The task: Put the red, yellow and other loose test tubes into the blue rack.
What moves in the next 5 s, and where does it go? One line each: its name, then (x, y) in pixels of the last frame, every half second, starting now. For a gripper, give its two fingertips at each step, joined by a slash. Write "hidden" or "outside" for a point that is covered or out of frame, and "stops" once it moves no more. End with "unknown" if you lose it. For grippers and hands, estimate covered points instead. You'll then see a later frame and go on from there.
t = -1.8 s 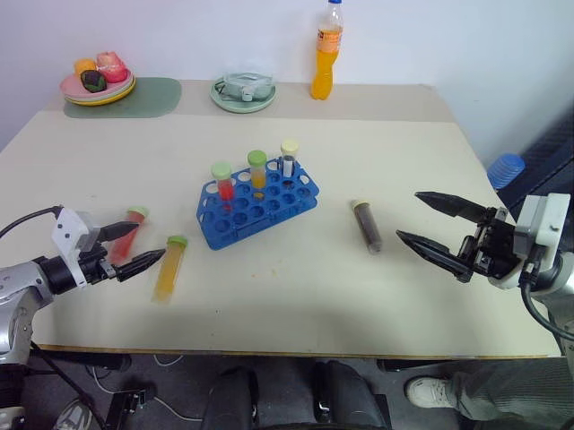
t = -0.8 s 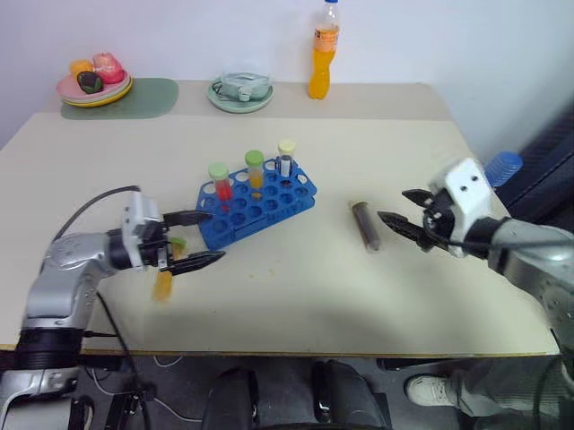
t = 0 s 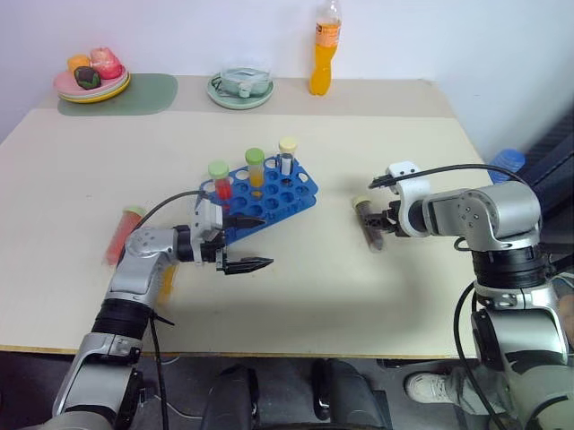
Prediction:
dark liquid test tube with cream cap: (370, 225) (373, 215) (368, 190) (326, 179) (291, 169) (291, 166) (293, 166) (295, 172) (297, 179) (299, 184) (303, 184)
left gripper: (266, 222)/(274, 261) (270, 218)/(277, 256) (273, 212)/(280, 250) (255, 215)/(267, 251) (240, 216)/(255, 251) (234, 212)/(252, 248) (228, 211)/(248, 248) (202, 213)/(228, 241) (171, 214)/(204, 232) (160, 221)/(194, 232) (163, 227)/(193, 238)
right gripper: (381, 218)/(362, 220) (378, 207)/(362, 213) (369, 176)/(353, 191) (330, 166)/(313, 177) (297, 156)/(278, 164) (298, 153)/(279, 160) (301, 155)/(281, 160) (317, 170)/(298, 185) (335, 188)/(317, 215) (348, 203)/(333, 242) (350, 208)/(337, 249)

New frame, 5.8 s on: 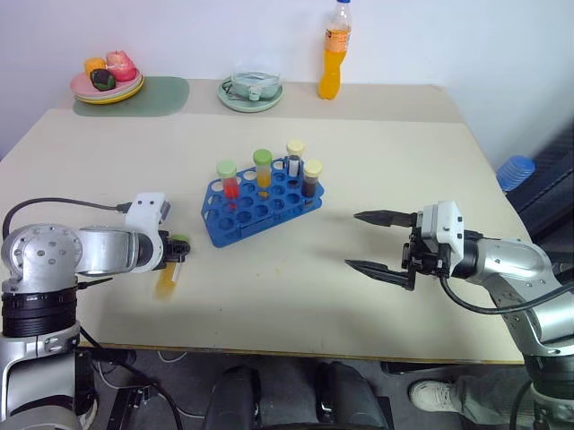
yellow liquid test tube with green cap: (171, 267) (176, 274) (166, 277) (161, 275) (163, 273) (163, 274) (164, 271) (182, 232) (233, 181) (270, 180) (284, 185)
left gripper: (169, 236)/(190, 248) (172, 244)/(195, 256) (165, 247)/(191, 259) (158, 247)/(190, 263) (158, 254)/(189, 271) (165, 253)/(188, 266) (162, 252)/(181, 262) (179, 210)/(201, 222) (228, 160)/(250, 170) (263, 164)/(284, 171) (277, 172)/(298, 178)
right gripper: (353, 215)/(344, 261) (353, 212)/(344, 255) (354, 215)/(344, 259) (354, 218)/(344, 261) (353, 218)/(344, 261) (352, 218)/(342, 260) (352, 216)/(342, 258) (350, 212)/(341, 255) (355, 208)/(343, 251) (366, 201)/(350, 243) (370, 203)/(353, 245)

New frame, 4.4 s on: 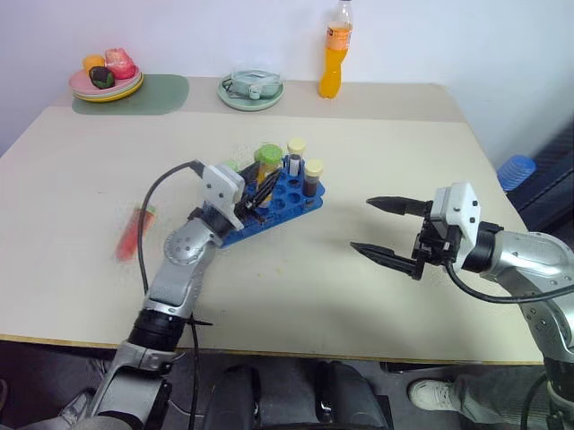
yellow liquid test tube with green cap: (266, 179) (284, 184) (282, 189) (277, 195) stops
red liquid test tube with pale green cap: (134, 233) (134, 233) (134, 233) (132, 233) (132, 233) (132, 233) (134, 232) (127, 240) (121, 241) (125, 244) (135, 243)
left gripper: (260, 162)/(281, 169) (277, 171)/(298, 176) (275, 177)/(298, 185) (259, 149)/(295, 177) (121, 126)/(167, 125) (109, 198)/(148, 217) (135, 202)/(160, 217) (124, 213)/(146, 224) (123, 211)/(157, 225) (121, 223)/(155, 239) (128, 222)/(155, 235)
right gripper: (366, 201)/(350, 243) (369, 203)/(352, 245) (374, 200)/(354, 241) (368, 200)/(349, 242) (352, 199)/(336, 238) (346, 203)/(332, 243) (346, 202)/(330, 242) (346, 200)/(330, 239) (346, 200)/(331, 241) (348, 211)/(334, 251) (346, 212)/(332, 251)

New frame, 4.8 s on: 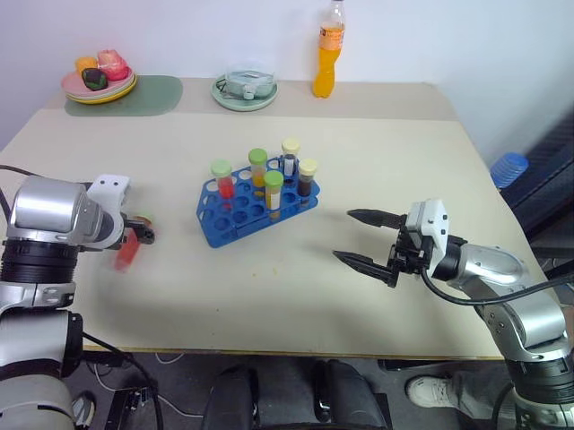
red liquid test tube with pale green cap: (132, 244) (139, 241) (142, 240) (164, 194) (205, 165) (235, 178) (248, 193) (247, 197) (247, 198) (247, 198) (242, 206)
left gripper: (124, 223)/(154, 237) (134, 221)/(156, 232) (139, 219)/(158, 230) (158, 175)/(181, 183) (196, 146)/(221, 153) (226, 162)/(250, 169) (241, 180)/(262, 186) (239, 185)/(262, 191) (240, 187)/(263, 193) (239, 187)/(260, 192) (231, 200)/(267, 210)
right gripper: (346, 212)/(332, 251) (346, 212)/(332, 251) (347, 212)/(332, 250) (348, 210)/(333, 250) (356, 208)/(340, 247) (364, 207)/(347, 245) (368, 206)/(350, 245) (370, 207)/(352, 245) (371, 208)/(352, 245) (372, 209)/(353, 246) (376, 211)/(357, 248)

